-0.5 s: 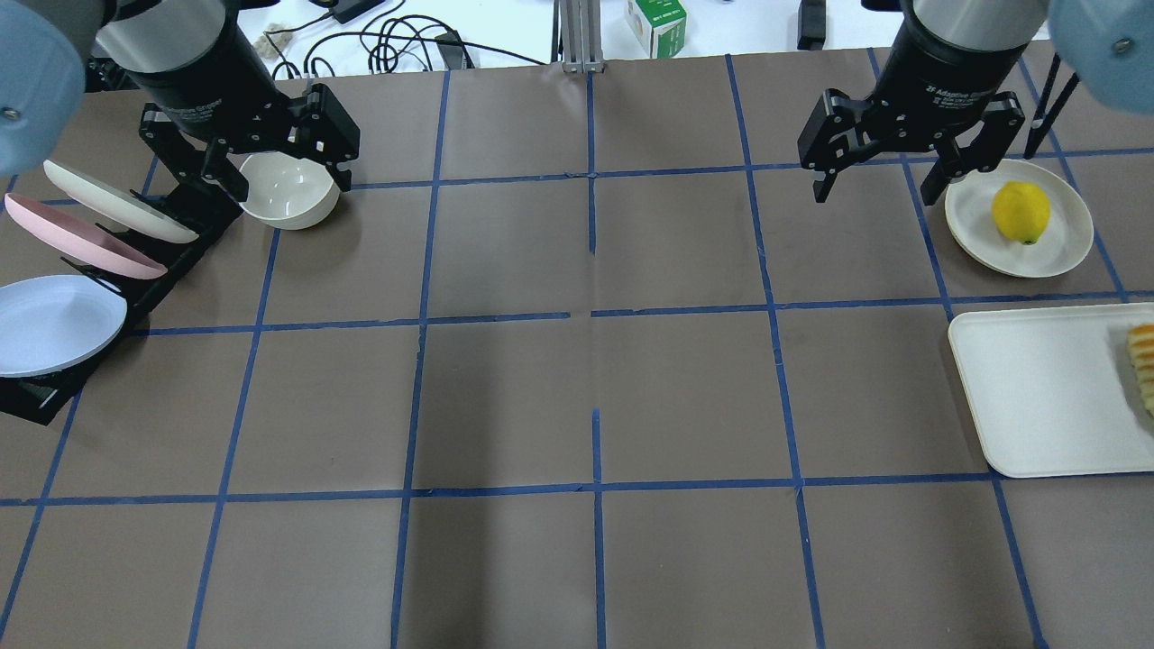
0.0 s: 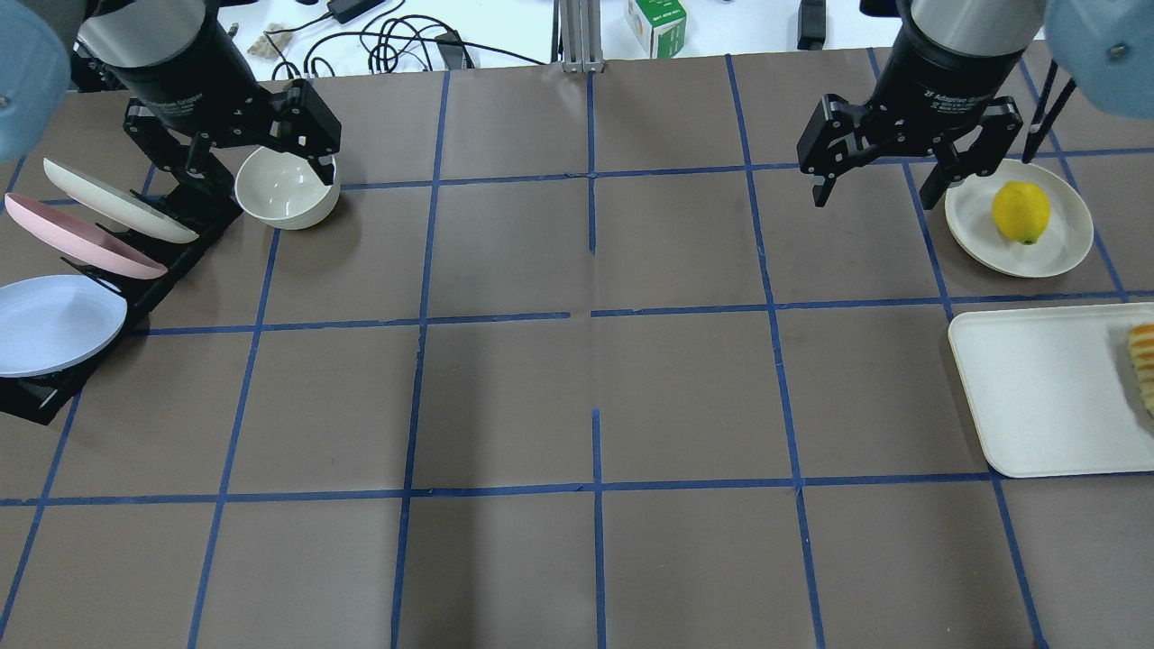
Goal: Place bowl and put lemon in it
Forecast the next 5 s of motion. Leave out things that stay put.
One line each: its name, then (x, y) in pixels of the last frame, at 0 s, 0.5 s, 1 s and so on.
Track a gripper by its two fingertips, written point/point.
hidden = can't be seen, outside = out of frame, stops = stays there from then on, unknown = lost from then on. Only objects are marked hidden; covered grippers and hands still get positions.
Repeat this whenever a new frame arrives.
white bowl: (288, 184) (288, 184) (288, 184) (288, 184) (288, 184) (288, 184) (296, 186) (328, 180) (407, 174) (514, 203) (581, 269)
yellow lemon: (1021, 213) (1021, 213) (1021, 213) (1021, 213) (1021, 213) (1021, 213) (1021, 214) (1029, 211) (1040, 203) (1027, 193) (952, 183)
robot's left gripper: (232, 185)/(323, 175) (204, 160)/(276, 160) (212, 151)/(271, 157) (215, 171)/(270, 177) (225, 181)/(278, 183) (239, 192)/(289, 191) (262, 200)/(277, 199) (267, 183)/(267, 183) (373, 175)/(373, 175) (506, 228)/(506, 228) (530, 285)/(530, 285)
robot's right gripper: (820, 202)/(918, 204) (832, 194)/(927, 195) (964, 168)/(1056, 167) (1029, 175)/(1108, 171) (1013, 191)/(1081, 188) (999, 205)/(1064, 203) (991, 210)/(1054, 209) (999, 212)/(1044, 212) (1012, 199)/(1059, 199) (988, 185)/(1038, 186) (915, 180)/(967, 183)

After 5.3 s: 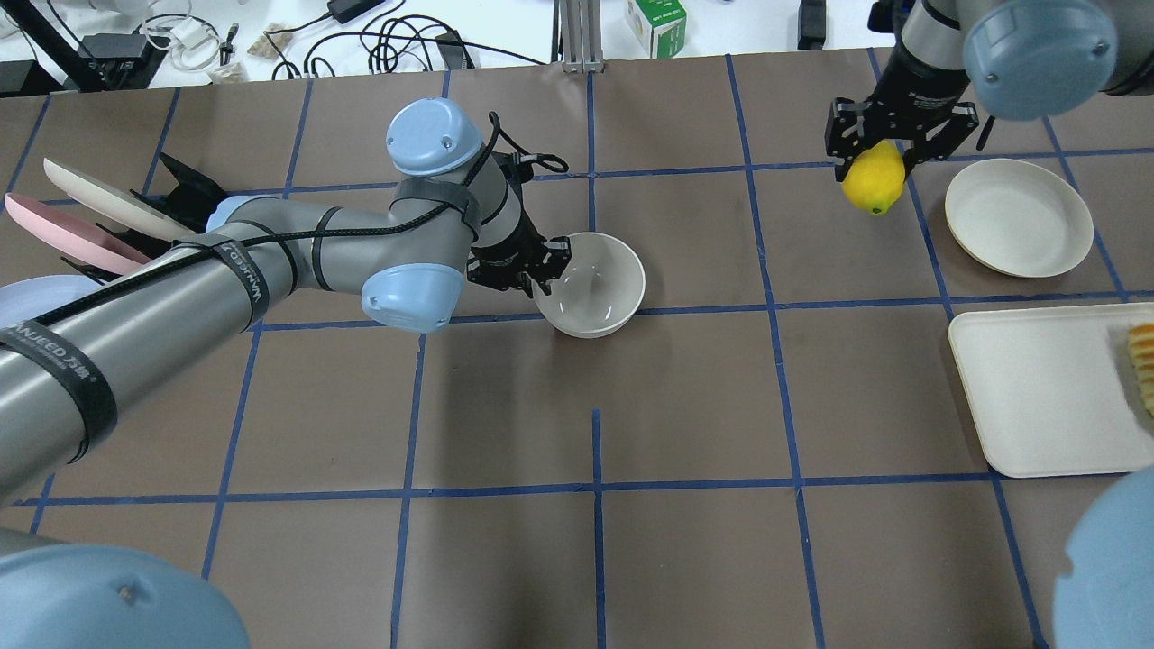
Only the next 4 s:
yellow lemon: (875, 178) (795, 187) (687, 213) (611, 239) (597, 265) (591, 288) (589, 296) stops
robot's left gripper: (536, 290)/(544, 288) (470, 246)/(522, 234) (342, 190)/(420, 179) (275, 184)/(364, 172) (264, 180)/(355, 171) (259, 179)/(348, 176) (262, 188)/(350, 185) stops
robot's right gripper: (844, 178)/(897, 180) (755, 187)/(807, 191) (659, 210)/(709, 215) (580, 237)/(628, 243) (570, 268)/(615, 272) (570, 288)/(614, 292) (561, 281)/(625, 287) (601, 240)/(671, 244) (728, 175)/(810, 184)

